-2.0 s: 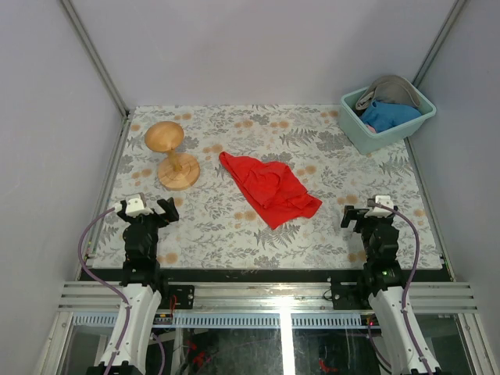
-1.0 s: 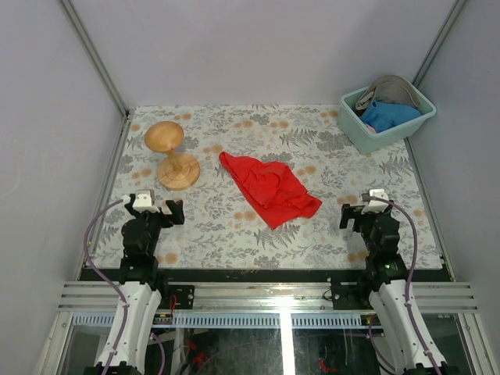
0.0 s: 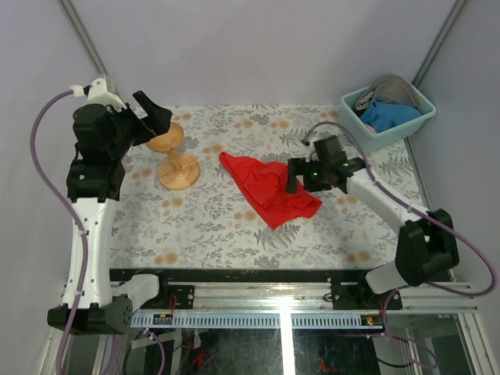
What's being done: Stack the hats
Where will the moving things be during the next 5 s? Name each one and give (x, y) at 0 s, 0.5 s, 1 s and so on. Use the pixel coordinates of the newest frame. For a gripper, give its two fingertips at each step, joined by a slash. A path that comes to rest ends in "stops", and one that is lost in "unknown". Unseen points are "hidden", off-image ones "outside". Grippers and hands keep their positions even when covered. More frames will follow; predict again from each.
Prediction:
red hat: (271, 188) (268, 184) (258, 166) (252, 155) (254, 155) (252, 153) (254, 142) (262, 127) stops
teal plastic bin: (384, 118) (384, 118) (384, 118) (384, 118) (384, 118) (384, 118) (384, 118) (384, 118) (384, 118) (384, 118) (369, 126)
grey bucket hat: (389, 93) (389, 93) (389, 93) (389, 93) (389, 93) (389, 93) (389, 93) (389, 93) (389, 93) (389, 93) (376, 100)
blue bucket hat: (388, 116) (388, 116) (388, 116) (388, 116) (388, 116) (388, 116) (388, 116) (388, 116) (388, 116) (388, 116) (374, 124)
robot's left gripper: (143, 122)/(170, 112) (160, 127)/(184, 117) (159, 119)/(182, 108) (161, 125)/(183, 113) (165, 139)/(186, 127) (162, 140)/(184, 130) (157, 139)/(181, 129) (158, 140)/(183, 129) (159, 138)/(183, 129) (161, 133)/(184, 124) (161, 132)/(184, 123)
robot's right gripper: (287, 190)/(309, 188) (254, 188)/(276, 184) (241, 157)/(262, 152) (260, 104)/(283, 101) (244, 141)/(267, 141) (242, 160)/(264, 164) (254, 129)/(272, 137) (261, 105)/(279, 110) (323, 92)/(336, 100) (347, 113)/(371, 116) (353, 127)/(355, 127)

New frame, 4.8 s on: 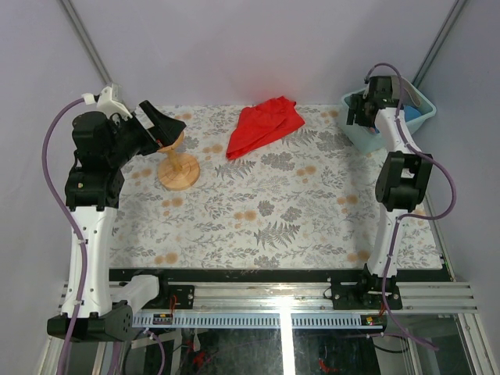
teal plastic bin: (384, 118) (345, 138) (317, 157) (311, 163) (311, 163) (311, 163) (311, 163) (311, 163) (311, 163) (315, 165) (324, 166)
wooden hat stand: (172, 155) (172, 155) (172, 155) (172, 155) (172, 155) (172, 155) (172, 155) (178, 159) (192, 166) (203, 172) (206, 175)
grey bucket hat: (389, 93) (355, 112) (326, 127) (317, 133) (316, 134) (316, 134) (316, 134) (316, 134) (316, 134) (317, 137) (324, 137)
blue bucket hat: (388, 116) (352, 136) (326, 153) (318, 159) (317, 161) (317, 161) (317, 161) (317, 161) (316, 161) (319, 165) (329, 166)
pink hat: hidden (323, 152) (310, 168) (306, 174) hidden hidden hidden hidden hidden (311, 176) (323, 175)
orange hat: hidden hidden hidden hidden hidden (309, 162) (309, 162) (309, 162) (309, 162) (313, 164) (323, 164)
robot's left gripper: (161, 132)/(184, 123) (160, 132)/(183, 123) (159, 139)/(181, 129) (145, 150)/(168, 135) (124, 177)/(142, 155) (143, 167)/(146, 160) (151, 164)/(153, 159) (167, 159)/(169, 155) (182, 172)/(185, 167) (189, 176)/(195, 168) (181, 168)/(189, 157)
robot's right gripper: (350, 123)/(369, 125) (326, 141)/(329, 141) (278, 179)/(280, 178) (286, 190)/(302, 180) (279, 189)/(295, 180) (283, 200)/(298, 192) (282, 203)/(296, 198) (286, 199)/(302, 196) (315, 169)/(331, 171) (318, 166)/(333, 169) (343, 150)/(359, 154)

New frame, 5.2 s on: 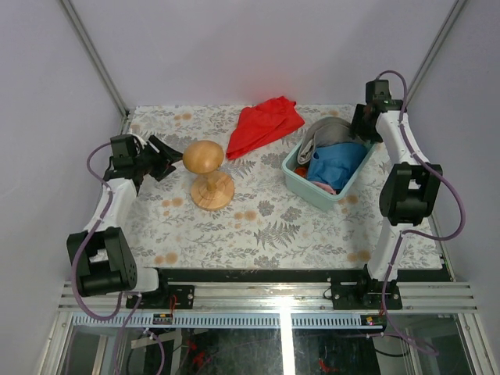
grey bucket hat: (328, 136) (328, 136) (328, 136) (328, 136) (327, 131) (333, 106) (316, 139) (312, 145) (327, 147) (333, 156) (330, 152)
robot's left gripper: (176, 166)/(184, 156) (157, 170)/(164, 156) (168, 157)/(176, 144) (170, 152)/(177, 138) (176, 142)/(184, 129) (194, 127)/(204, 115) (195, 128)/(205, 117) (195, 134)/(206, 123) (196, 140)/(206, 128) stops
robot's right gripper: (354, 138)/(371, 142) (326, 124)/(344, 127) (314, 124)/(328, 126) (312, 138)/(322, 139) (319, 137)/(319, 137) (367, 101)/(367, 101) (315, 128)/(315, 128) (296, 148)/(296, 148) (351, 121)/(351, 121) (344, 129)/(344, 129) (282, 153)/(299, 143)

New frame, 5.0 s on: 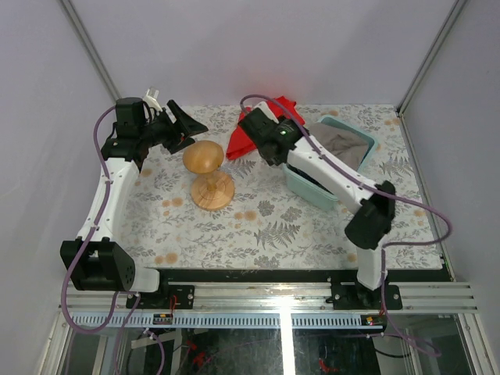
grey bucket hat: (330, 152) (334, 155) (334, 155) (334, 155) (333, 152) (329, 141) (301, 134) (258, 128) (219, 127) (204, 145) (213, 172)
robot's left gripper: (195, 140)/(206, 128) (195, 140)/(206, 128) (195, 142)/(206, 131) (194, 142)/(205, 131) (193, 143)/(204, 132) (193, 143)/(204, 132) (181, 144)/(192, 132) (164, 164)/(175, 150) (147, 175)/(158, 159) (146, 182)/(156, 165) (149, 183)/(159, 166)
robot's right gripper: (280, 153)/(297, 143) (351, 128)/(368, 129) (358, 140)/(374, 143) (350, 146)/(367, 150) (352, 149)/(361, 151) (350, 132)/(350, 132) (300, 83)/(300, 83) (242, 91)/(242, 91) (206, 91)/(206, 91) (189, 111)/(189, 111) (203, 149)/(203, 149)

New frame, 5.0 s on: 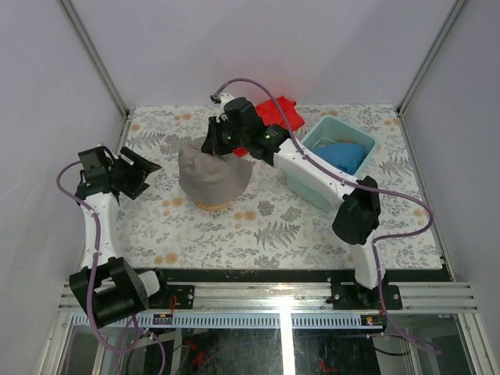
grey bucket hat: (213, 172) (203, 167) (206, 169) (206, 170) (206, 170) (208, 171) stops
robot's left gripper: (149, 183)/(159, 166) (155, 183)/(163, 167) (156, 148)/(162, 134) (166, 142)/(169, 131) (176, 145)/(178, 139) (179, 151)/(179, 151) (182, 162)/(182, 162) (177, 163)/(179, 157) (157, 144)/(160, 137) (153, 136)/(155, 129) (148, 130)/(151, 123)
robot's right gripper: (203, 149)/(203, 149) (199, 145)/(213, 140) (239, 141)/(253, 140) (250, 142)/(264, 141) (250, 144)/(264, 143) (253, 146)/(267, 146) (266, 148)/(281, 149) (317, 143)/(336, 146) (325, 172)/(344, 173) (320, 180)/(339, 182) (333, 167)/(333, 167)

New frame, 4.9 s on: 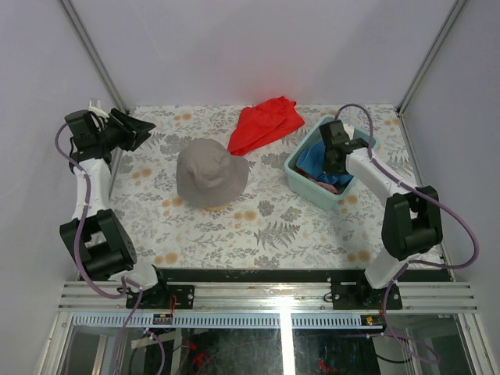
blue bucket hat: (328, 162) (322, 114) (273, 107) (263, 90) (254, 78) (250, 90) (246, 102) (249, 107) (233, 94) (220, 84) (217, 94)
robot's left gripper: (149, 132)/(152, 125) (162, 99)/(165, 91) (187, 101)/(191, 92) (210, 92)/(207, 81) (223, 87)/(216, 76) (229, 84)/(221, 75) (221, 95)/(220, 94) (190, 112)/(189, 110) (187, 116)/(184, 110) (196, 107)/(193, 103) (199, 96)/(198, 96)
robot's right gripper: (333, 172)/(333, 172) (323, 120)/(323, 120) (281, 104)/(281, 104) (276, 73)/(276, 73) (275, 70)/(275, 70) (272, 76)/(272, 76) (264, 90)/(264, 90) (246, 114)/(246, 114) (239, 84)/(239, 84) (235, 69)/(235, 69) (232, 80)/(232, 80)

